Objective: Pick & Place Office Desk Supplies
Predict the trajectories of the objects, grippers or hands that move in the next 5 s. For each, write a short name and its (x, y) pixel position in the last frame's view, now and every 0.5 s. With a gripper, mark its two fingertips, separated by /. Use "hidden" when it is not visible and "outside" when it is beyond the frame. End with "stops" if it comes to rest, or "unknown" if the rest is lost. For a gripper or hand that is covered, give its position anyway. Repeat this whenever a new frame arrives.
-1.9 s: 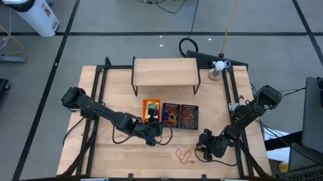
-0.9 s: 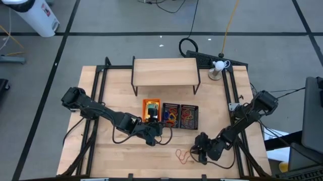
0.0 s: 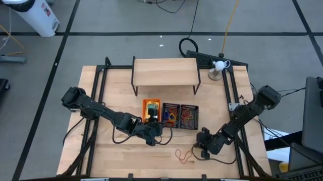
yellow rubber band: (194, 150) (193, 140) (192, 129) (190, 116) (188, 115) (187, 117) stops
robot's left gripper: (164, 123)/(164, 126) (164, 123)/(164, 126) (164, 123)/(164, 126) (165, 122)/(164, 125) (164, 122)/(164, 125) (165, 122)/(165, 125) (166, 124)/(166, 128) (165, 136)/(165, 140) (166, 133)/(166, 137) stops
robot's right gripper: (193, 147)/(193, 147) (192, 138)/(192, 138) (195, 122)/(195, 122) (192, 109)/(192, 109) (191, 110)/(191, 109) (190, 113)/(191, 109) (189, 121)/(190, 111) (191, 152)/(188, 143) (186, 160)/(183, 152) (185, 158)/(183, 150) (187, 155)/(185, 147)

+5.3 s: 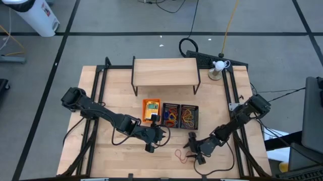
red rubber band: (184, 156) (183, 156) (183, 156) (183, 156) (183, 156) (183, 156) (183, 156) (182, 156) (181, 156) (181, 146) (185, 127)
robot's right gripper: (187, 152)/(184, 144) (187, 147)/(186, 142) (185, 145)/(185, 145) (184, 157)/(183, 155) (188, 160)/(184, 152) (188, 156)/(185, 148) (189, 155)/(186, 149) (190, 155)/(189, 153) (188, 156)/(188, 156) (182, 142)/(182, 142) (189, 122)/(189, 122)

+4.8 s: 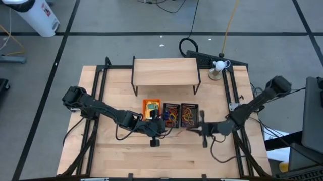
yellow rubber band: (188, 117) (188, 117) (188, 117) (188, 117) (188, 117) (188, 117) (188, 117) (188, 117) (189, 116) (188, 114) (191, 103)
red rubber band: (184, 131) (187, 121) (188, 119) (189, 118) (189, 117) (189, 117) (189, 117) (189, 117) (190, 116) (189, 114) (191, 102)
black basket with red and yellow bands: (190, 116) (190, 116) (190, 116) (190, 116) (190, 116) (190, 116) (190, 116) (190, 116) (191, 115) (190, 113) (192, 101)
robot's left gripper: (167, 127)/(167, 130) (168, 125)/(168, 128) (168, 124)/(168, 127) (168, 124)/(169, 127) (171, 124)/(172, 128) (173, 128)/(173, 131) (168, 125)/(168, 128) (162, 127)/(161, 130) (158, 126)/(158, 129) stops
robot's right gripper: (186, 129)/(186, 129) (190, 117)/(190, 117) (190, 114)/(190, 114) (192, 109)/(192, 109) (191, 109)/(191, 109) (190, 114)/(191, 109) (191, 133)/(189, 124) (194, 133)/(193, 125) (194, 129)/(194, 122) (193, 122)/(193, 122) (198, 112)/(198, 112)

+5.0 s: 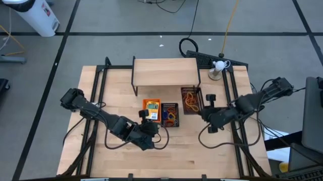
yellow rubber band: (191, 103) (190, 86) (186, 78) (186, 76) (187, 73) stops
red rubber band: (191, 102) (190, 85) (186, 77) (186, 75) (187, 73) stops
black basket with red and yellow bands: (192, 101) (191, 84) (187, 76) (187, 74) (188, 72) stops
robot's left gripper: (159, 124)/(159, 127) (159, 124)/(160, 127) (159, 124)/(160, 127) (159, 124)/(160, 127) (159, 124)/(160, 127) (159, 124)/(160, 127) (159, 124)/(160, 127) (159, 124)/(160, 127) (159, 124)/(160, 127) (161, 123)/(162, 126) (139, 127)/(140, 131)
robot's right gripper: (198, 112)/(198, 112) (196, 95)/(196, 95) (192, 86)/(192, 86) (190, 81)/(190, 81) (191, 81)/(191, 81) (192, 79)/(192, 78) (192, 79)/(192, 79) (191, 79)/(192, 78) (190, 78)/(190, 76) (189, 87)/(188, 83) (186, 127)/(186, 123)

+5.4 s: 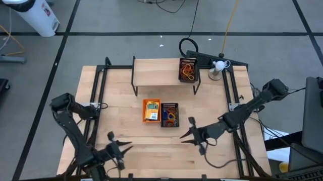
black basket with multicolored bands: (170, 115) (170, 115) (170, 115) (170, 114) (171, 111) (172, 110) (172, 110) (172, 110) (172, 110) (172, 103) (170, 88)
robot's left gripper: (132, 141)/(134, 145) (148, 145)/(148, 149) (149, 143)/(149, 146) stops
robot's right gripper: (181, 141)/(180, 138) (173, 134)/(173, 132) (173, 129)/(173, 125) (173, 128)/(173, 124) (172, 130)/(172, 126) (172, 129)/(171, 125) (172, 122)/(172, 118) (173, 123)/(172, 119) (172, 121)/(172, 119) (171, 119)/(171, 119) (172, 102)/(172, 102)

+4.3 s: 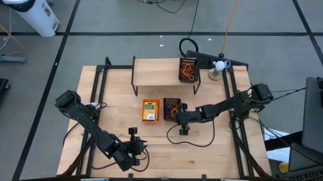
black basket with multicolored bands: (172, 110) (171, 94) (169, 79) (165, 70) (165, 68) (167, 70) stops
robot's left gripper: (148, 141)/(148, 145) (148, 142)/(148, 145) (148, 141)/(148, 145) (148, 141)/(148, 145) (149, 139)/(150, 142) (149, 140)/(150, 143) (149, 141)/(150, 144) (149, 141)/(150, 144) (150, 140)/(150, 143) (151, 131)/(151, 135) (147, 121)/(147, 124)
robot's right gripper: (172, 120)/(172, 120) (172, 113)/(172, 113) (171, 89)/(171, 89) (167, 81)/(167, 80) (165, 78)/(165, 78) (167, 79)/(167, 78) (168, 80)/(168, 78) (167, 79)/(168, 73) (168, 99)/(168, 90) (183, 153)/(181, 145) (185, 145)/(185, 138)

